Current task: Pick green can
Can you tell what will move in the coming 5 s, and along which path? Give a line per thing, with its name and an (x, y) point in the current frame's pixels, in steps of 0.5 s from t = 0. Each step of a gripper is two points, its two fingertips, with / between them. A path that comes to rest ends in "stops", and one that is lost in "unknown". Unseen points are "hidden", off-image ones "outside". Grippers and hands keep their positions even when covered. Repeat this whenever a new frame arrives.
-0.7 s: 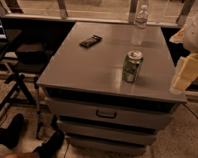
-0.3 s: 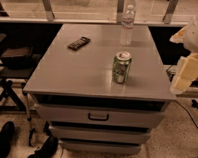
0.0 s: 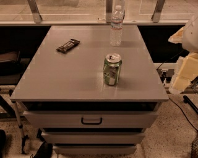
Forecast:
green soda can: (112, 69) (106, 79) (104, 82) stops
robot gripper with yellow fingers: (173, 91)/(170, 40) (174, 91)/(170, 40) (166, 91)/(165, 39) (154, 90)/(158, 38) (142, 89)/(151, 38) (129, 89)/(138, 41) (119, 92)/(126, 44) (109, 94)/(113, 46) (101, 95)/(104, 50) (97, 98)/(101, 56) (94, 99)/(97, 63)

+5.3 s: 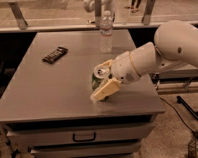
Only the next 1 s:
robot gripper with yellow fingers: (93, 98)/(95, 69) (93, 97)/(95, 69) (92, 94)/(96, 71)

